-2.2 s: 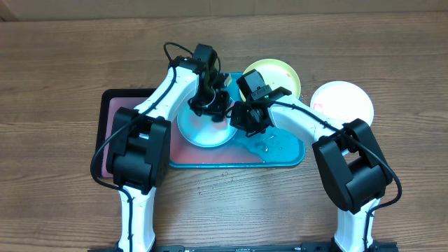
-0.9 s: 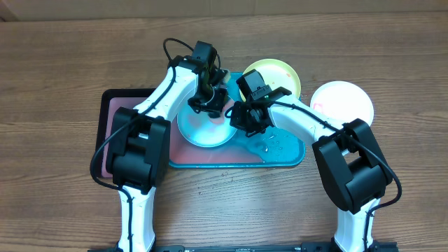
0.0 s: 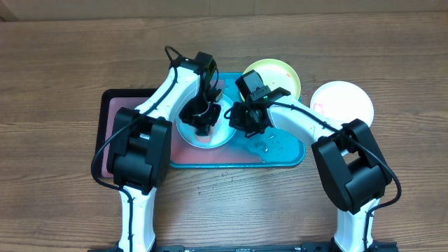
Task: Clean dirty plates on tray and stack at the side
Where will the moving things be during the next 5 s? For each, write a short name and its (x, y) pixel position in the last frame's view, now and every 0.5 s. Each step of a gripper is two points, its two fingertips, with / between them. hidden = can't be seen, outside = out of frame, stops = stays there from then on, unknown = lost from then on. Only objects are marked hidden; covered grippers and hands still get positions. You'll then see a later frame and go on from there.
light blue plate: (206, 120) (206, 120) (207, 115) (207, 118) (210, 124) (206, 121) (210, 97) (213, 94) (209, 103) (225, 119) (278, 89)
pink and green sponge: (205, 128) (197, 129) (191, 108) (218, 118) (172, 68) stops
robot's left gripper: (208, 129)/(208, 129) (196, 131)/(196, 131) (190, 105)/(190, 105) (218, 117)/(218, 117) (172, 70)/(172, 70) stops
robot's right gripper: (237, 125)/(237, 125) (237, 125)/(237, 125) (237, 125)/(237, 125) (238, 125)/(238, 125) (241, 129)/(241, 129) (243, 118)/(243, 118) (246, 111)/(246, 111) (247, 109)/(247, 109) (245, 112)/(245, 112) (253, 125)/(253, 125) (307, 100)/(307, 100)

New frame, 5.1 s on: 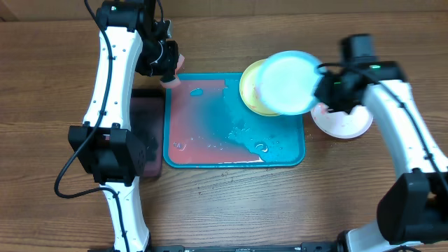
light blue plate: (289, 83) (350, 104) (343, 107) stops
yellow plate: (270, 87) (270, 87) (270, 87) (270, 87) (270, 87) (265, 89) (249, 100) (238, 109) (234, 107) (228, 105) (225, 108)
pink and green sponge: (173, 71) (175, 71) (177, 71) (178, 71) (179, 71) (179, 71) (180, 71) (184, 71) (194, 76) (203, 91) (212, 106)
robot's left gripper: (172, 73)/(172, 73) (174, 72)/(174, 72) (176, 72)/(176, 72) (176, 72)/(176, 72) (178, 73)/(178, 73) (178, 73)/(178, 73) (178, 73)/(178, 73) (184, 72)/(184, 72) (192, 75)/(192, 75) (203, 87)/(203, 87) (207, 104)/(207, 104)
robot's right gripper: (326, 99)/(326, 99) (374, 125)/(374, 125) (352, 119)/(365, 131) (314, 93)/(329, 103) (290, 105)/(299, 111) (283, 112)/(286, 114) (258, 129)/(264, 131) (260, 106)/(275, 109) (262, 113)/(263, 113) (255, 119)/(255, 119) (254, 120)/(254, 120)

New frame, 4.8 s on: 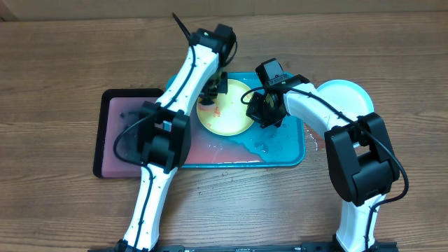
yellow plate: (226, 107) (224, 110) (223, 106) (216, 113) (218, 114) (221, 108) (214, 115) (223, 118) (224, 112) stops
pink and green sponge: (209, 99) (216, 116) (236, 107) (211, 101) (226, 122) (235, 111) (204, 101) (204, 116) (222, 120) (225, 119) (199, 62)
robot's left gripper: (207, 99)/(207, 99) (219, 119)/(220, 119) (236, 106)/(237, 106) (202, 101)/(203, 101) (235, 131)/(235, 131) (239, 106)/(239, 106) (189, 105)/(190, 105) (205, 118)/(206, 118) (223, 124)/(223, 124) (226, 120)/(226, 120) (200, 52)/(200, 52)
robot's right gripper: (255, 119)/(255, 119) (252, 119)/(252, 119) (249, 119)/(249, 119) (243, 123)/(243, 123) (245, 124)/(245, 124) (249, 120)/(249, 120) (242, 124)/(242, 124) (252, 120)/(253, 120) stops

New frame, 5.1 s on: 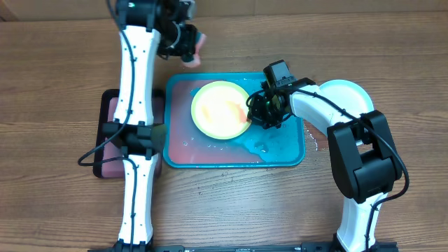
yellow plate: (221, 110) (237, 100) (247, 94) (247, 94) (246, 95) (300, 95) (332, 99) (341, 108) stops
pink and green sponge: (194, 51) (187, 51) (188, 57) (190, 61) (192, 66) (193, 66) (181, 53) (163, 32) (134, 93) (129, 120) (133, 121)
robot's left gripper: (191, 51)/(191, 51) (186, 51)/(186, 51) (187, 57)/(187, 57) (189, 65)/(189, 65) (192, 66)/(192, 66) (192, 66)/(193, 66) (184, 62)/(185, 62) (159, 36)/(159, 35) (127, 94)/(128, 94) (127, 121)/(127, 121) (112, 129)/(144, 128)
robot's right gripper: (251, 122)/(251, 122) (272, 107)/(272, 107) (281, 105)/(281, 105) (280, 100)/(280, 100) (280, 108)/(280, 108) (325, 110)/(325, 110) (383, 124)/(383, 124) (351, 122)/(367, 138) (320, 100)/(349, 118) (295, 104)/(327, 117) (295, 105)/(327, 118)

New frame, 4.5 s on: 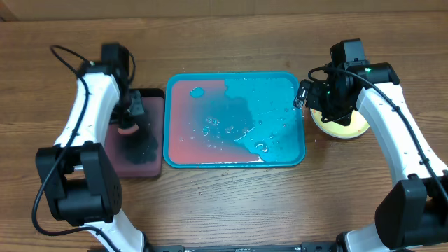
pink and green sponge: (129, 120) (133, 121) (138, 123) stops
robot's left gripper: (127, 121)/(127, 121) (112, 129)/(144, 128) (81, 94)/(122, 85) (77, 94)/(120, 84) (77, 94)/(120, 84) (78, 95)/(120, 85) (78, 95)/(120, 85) (78, 95)/(120, 85) (79, 95)/(121, 85) (70, 111)/(118, 100) (106, 133)/(150, 137)
robot's right gripper: (295, 104)/(327, 117) (295, 105)/(327, 118) (311, 77)/(348, 88) (359, 86)/(407, 92) (364, 81)/(415, 86) (335, 121)/(377, 117) (316, 141)/(352, 134) (311, 145)/(346, 139) stops

